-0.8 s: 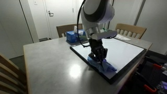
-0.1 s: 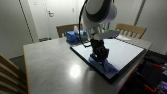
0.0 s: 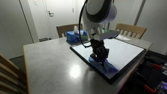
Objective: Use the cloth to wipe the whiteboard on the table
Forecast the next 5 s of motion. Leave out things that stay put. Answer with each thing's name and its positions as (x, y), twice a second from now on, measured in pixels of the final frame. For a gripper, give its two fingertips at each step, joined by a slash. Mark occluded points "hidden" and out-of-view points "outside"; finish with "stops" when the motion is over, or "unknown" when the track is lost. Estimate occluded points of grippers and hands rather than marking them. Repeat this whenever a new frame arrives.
blue cloth: (103, 65) (106, 65) (111, 63) (113, 62) (114, 61) (117, 58) (121, 57) (125, 55) (126, 52) (127, 49) (130, 47)
gripper: (104, 66)/(103, 67) (107, 65)/(106, 66) (112, 64)/(111, 65) (114, 63)/(113, 63) (115, 62)/(115, 62) (118, 59)/(118, 60) (123, 57)/(123, 57) (127, 56)/(126, 56) (127, 53)/(126, 54) (127, 49)/(127, 49) (131, 48)/(130, 48)

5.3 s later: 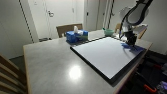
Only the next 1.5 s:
gripper: (134, 48)/(133, 48) (136, 46)/(135, 47) (137, 45)/(135, 47) (142, 43)/(137, 47)

